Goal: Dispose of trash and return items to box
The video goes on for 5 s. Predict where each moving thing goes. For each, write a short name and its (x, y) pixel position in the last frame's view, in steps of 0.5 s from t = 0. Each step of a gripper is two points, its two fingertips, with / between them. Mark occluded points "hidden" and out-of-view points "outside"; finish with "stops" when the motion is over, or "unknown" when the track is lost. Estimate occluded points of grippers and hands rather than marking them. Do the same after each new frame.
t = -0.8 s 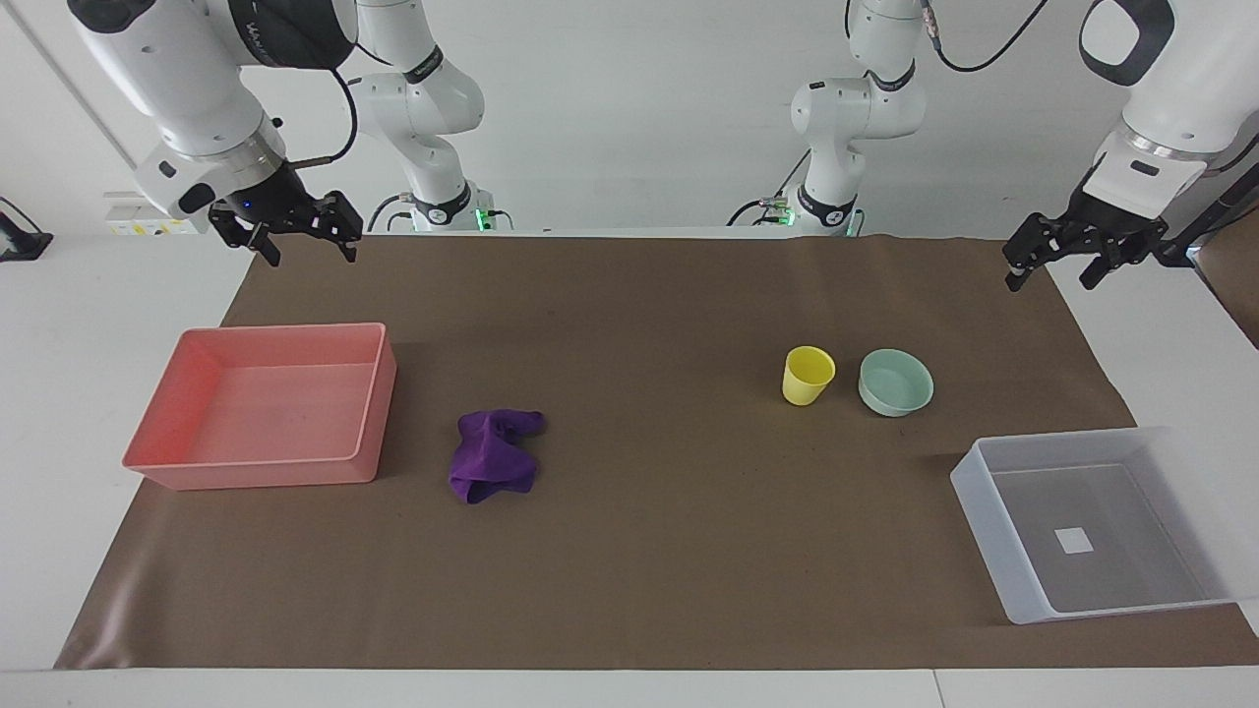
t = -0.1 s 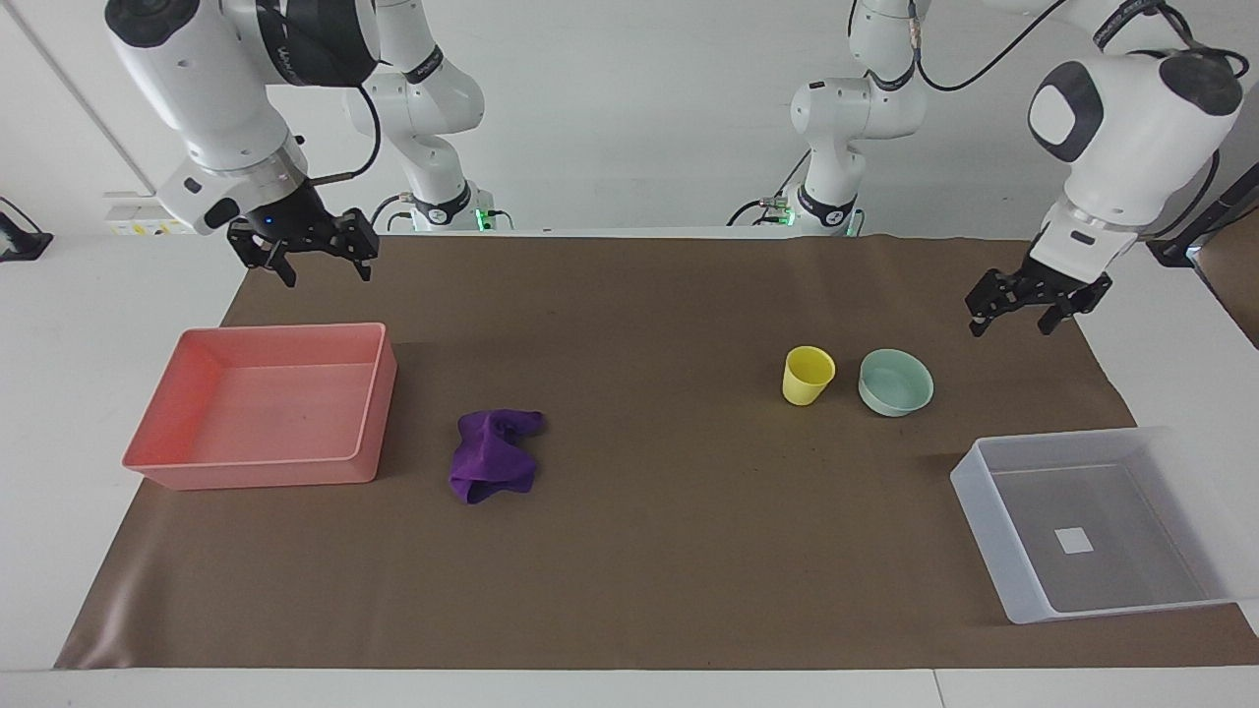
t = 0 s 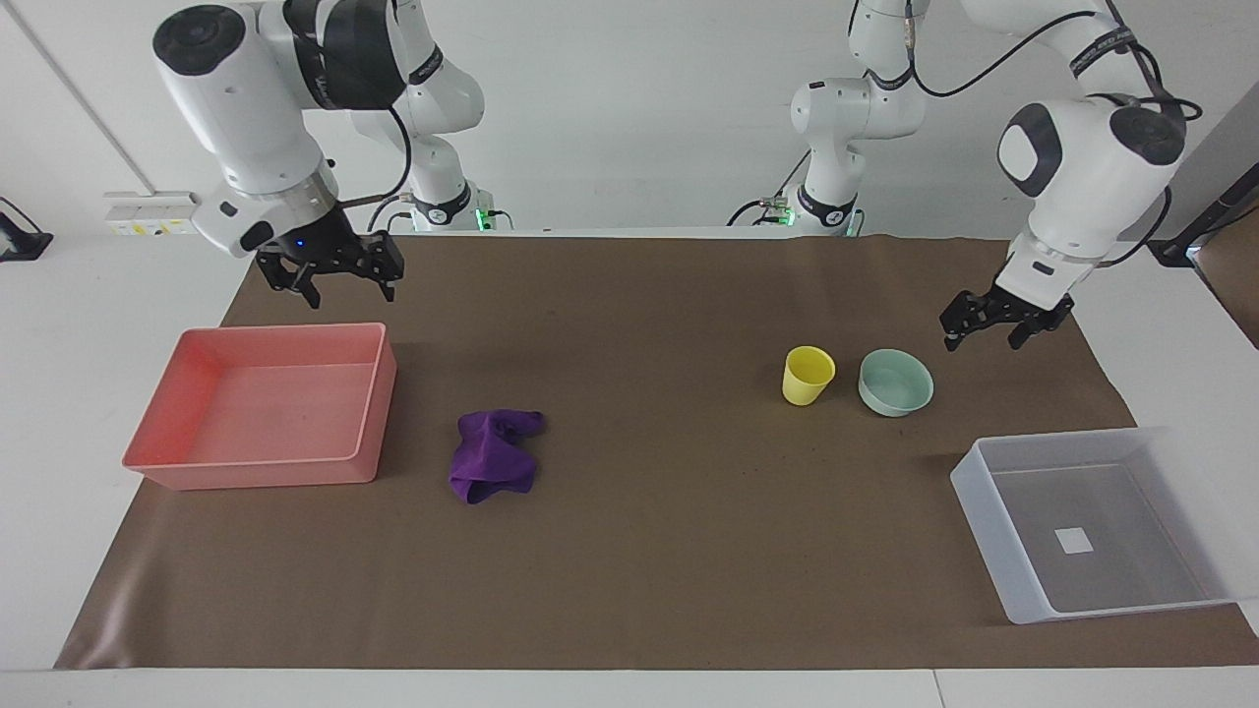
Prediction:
purple cloth: (494, 454) (494, 454) (494, 460) (494, 450) (453, 422) (360, 384) (305, 376) (298, 394) (303, 411) stops
mint green bowl: (895, 382) (895, 382) (903, 389) (1011, 463) (1068, 518) (1062, 535) stops
yellow cup: (807, 374) (807, 374) (807, 374) (807, 374) (807, 374) (807, 374) (807, 374) (807, 374) (824, 384) (1035, 442) (1084, 533)
robot's left gripper: (955, 347)/(1014, 345) (899, 397)/(933, 394) (931, 395)/(933, 395) (1060, 420)/(1061, 419) (1093, 529)/(1097, 526) (1090, 504)/(1132, 486) (885, 379)/(945, 380) (808, 384)/(842, 384) (840, 390)/(842, 390) (1056, 444)/(1058, 443) (1103, 531)/(1107, 528)
robot's right gripper: (319, 303)/(388, 297) (420, 416)/(481, 407) (476, 460)/(517, 454) (491, 456)/(496, 456) (456, 405)/(462, 405) (332, 364)/(339, 364) (278, 355)/(284, 355) (283, 386)/(289, 385) (270, 399)/(302, 396) (297, 391)/(354, 385) (329, 344)/(390, 339)

